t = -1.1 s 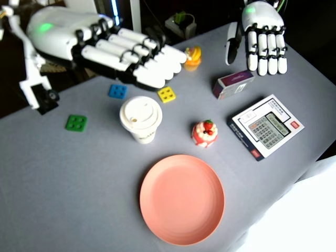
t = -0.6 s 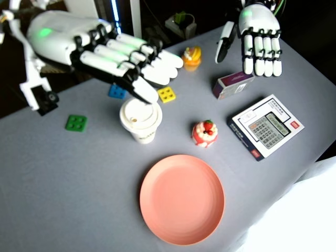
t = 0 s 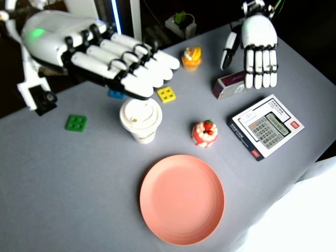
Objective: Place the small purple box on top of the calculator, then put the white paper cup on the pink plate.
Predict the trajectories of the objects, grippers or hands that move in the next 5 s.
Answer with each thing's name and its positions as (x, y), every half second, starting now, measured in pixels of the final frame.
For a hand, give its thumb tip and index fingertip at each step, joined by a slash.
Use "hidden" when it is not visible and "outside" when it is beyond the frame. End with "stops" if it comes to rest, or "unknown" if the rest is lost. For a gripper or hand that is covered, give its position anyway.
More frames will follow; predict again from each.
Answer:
small purple box: (233, 85) (232, 82) (241, 74) (257, 85) (274, 99) (269, 113) stops
left robot hand: (155, 48)/(178, 65) (153, 48)/(176, 65) (151, 50)/(174, 67) (150, 52)/(173, 69) (149, 53)/(173, 71) (145, 62)/(167, 78) (142, 71)/(164, 83) (149, 85)/(169, 95) (155, 101)/(178, 113) (153, 107)/(175, 123) (157, 106)/(175, 123)
right robot hand: (223, 69)/(249, 88) (225, 72)/(235, 94) (233, 68)/(244, 85) (247, 82)/(261, 96) (262, 98)/(279, 109) (257, 106)/(288, 119) (251, 95)/(304, 112) (247, 82)/(299, 88) (244, 77)/(296, 81) (247, 78)/(296, 82) (249, 77)/(295, 81)

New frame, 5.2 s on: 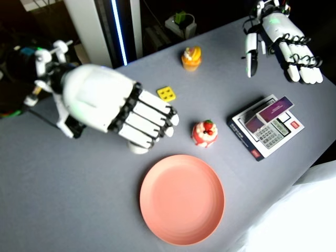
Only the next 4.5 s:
white paper cup: (145, 126) (171, 150) (190, 180) (188, 196) (188, 205) (187, 212) stops
left robot hand: (160, 106)/(176, 123) (182, 131)/(209, 162) (193, 150)/(224, 194) (188, 166)/(221, 210) (191, 163)/(231, 200) (194, 158)/(239, 192) (190, 138)/(236, 178) (181, 102)/(223, 140) (162, 57)/(180, 54) (127, 47)/(131, 10)
right robot hand: (250, 77)/(295, 81) (248, 77)/(290, 82) (244, 78)/(287, 85) (243, 79)/(287, 86) (244, 79)/(287, 86) (245, 79)/(287, 86) (245, 77)/(288, 83) (244, 71)/(289, 75) (245, 59)/(294, 58) (252, 51)/(302, 43)

